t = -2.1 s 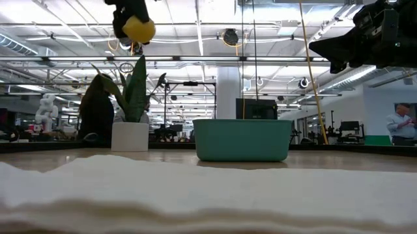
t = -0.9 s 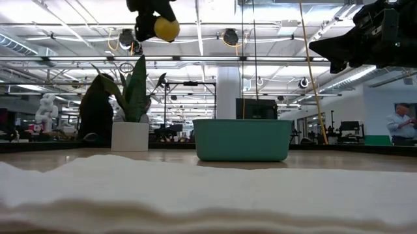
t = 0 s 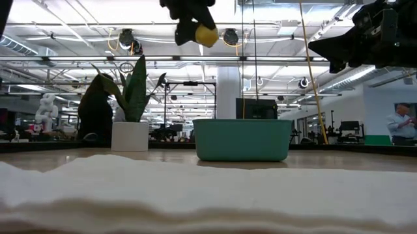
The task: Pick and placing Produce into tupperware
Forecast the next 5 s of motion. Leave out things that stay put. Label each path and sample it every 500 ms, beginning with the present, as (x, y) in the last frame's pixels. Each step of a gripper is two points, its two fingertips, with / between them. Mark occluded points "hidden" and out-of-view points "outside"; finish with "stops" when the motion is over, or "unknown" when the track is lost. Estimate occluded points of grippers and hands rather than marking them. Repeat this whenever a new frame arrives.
yellow lemon: (207, 35) (223, 44) (222, 49) (221, 66) (222, 87) (220, 96) (225, 93) (233, 104) hidden hidden (221, 127)
robot's left gripper: (210, 44)/(212, 29) (226, 53)/(228, 39) (225, 57)/(228, 45) (224, 74)/(226, 63) (225, 92)/(228, 83) (224, 103)/(226, 95) (229, 96)/(232, 84) (236, 111)/(240, 99) (225, 134)/(227, 126) (224, 135)/(220, 130) (225, 134)/(217, 131)

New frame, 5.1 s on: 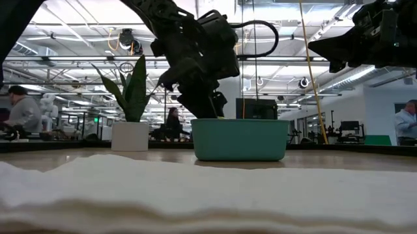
teal plastic container: (240, 140) (238, 140) (236, 140) (234, 140) (232, 140) stops
robot's left gripper: (226, 135)/(218, 132) (224, 140)/(216, 137) (227, 149)/(220, 145) (228, 149)/(220, 145) (229, 144)/(220, 140) (227, 117)/(220, 112) (224, 115)/(223, 115) (225, 114)/(224, 114) (219, 79)/(217, 79) outside outside

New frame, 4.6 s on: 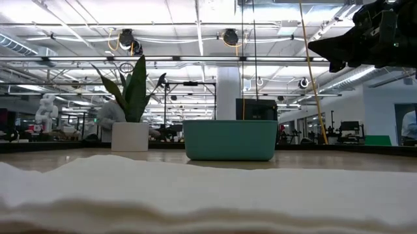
robot's left gripper: outside outside outside (128, 3)/(128, 3) (114, 24)/(114, 24) (111, 43)/(111, 43) (110, 54)/(110, 54) (110, 54)/(110, 54) (111, 53)/(109, 52) (112, 48)/(110, 47) (112, 47)/(111, 46)
robot's right gripper: (307, 49)/(307, 49) (307, 50)/(307, 50) (307, 50)/(307, 50) (307, 50)/(307, 50) (307, 50)/(307, 50) (310, 47)/(310, 47) (305, 52)/(305, 52) (298, 60)/(298, 60) (293, 61)/(293, 61) (276, 59)/(276, 59) (261, 59)/(261, 59)

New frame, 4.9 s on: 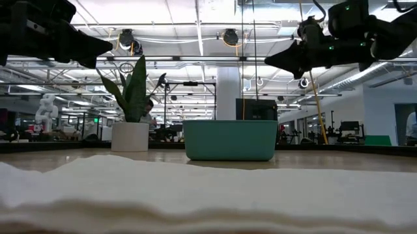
robot's right gripper: (264, 59)/(264, 59) (246, 55)/(246, 55) (242, 59)/(242, 59) (231, 66)/(231, 66) (224, 80)/(224, 80) (232, 92)/(232, 92) (239, 101)/(239, 101) (233, 99)/(233, 100) (234, 103)/(234, 103) stops

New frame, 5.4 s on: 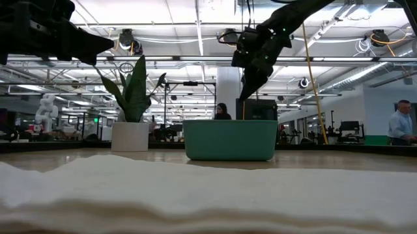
robot's left gripper: (113, 44)/(112, 43) (115, 45)/(113, 45) (115, 45)/(113, 45) (115, 45)/(113, 45) (114, 48)/(113, 47) (114, 48)/(113, 48) (114, 48)/(113, 48) (115, 54)/(113, 53) stops
robot's right gripper: (240, 101)/(240, 101) (237, 92)/(237, 92) (240, 89)/(240, 89) (237, 87)/(236, 88) (232, 84)/(232, 88) (237, 94)/(235, 98) (239, 116)/(236, 117) (239, 127)/(235, 129) (238, 131)/(236, 134) (235, 131)/(232, 133) (239, 135)/(235, 137)

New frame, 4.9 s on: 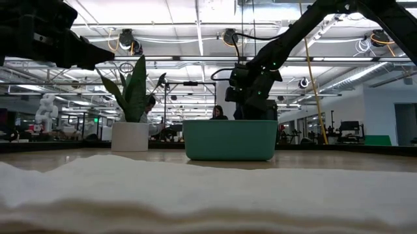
red strawberry: hidden hidden hidden hidden hidden hidden hidden (223, 119) (221, 107) (223, 83) (228, 66)
robot's right gripper: (239, 135)/(235, 137) (239, 141)/(234, 142) (241, 146)/(236, 147) (239, 151)/(234, 152) (241, 154)/(237, 153) (241, 150)/(238, 149) (240, 147)/(238, 146) (229, 130)/(226, 130) (223, 110)/(221, 112) (222, 82)/(219, 85) (229, 67)/(226, 71)

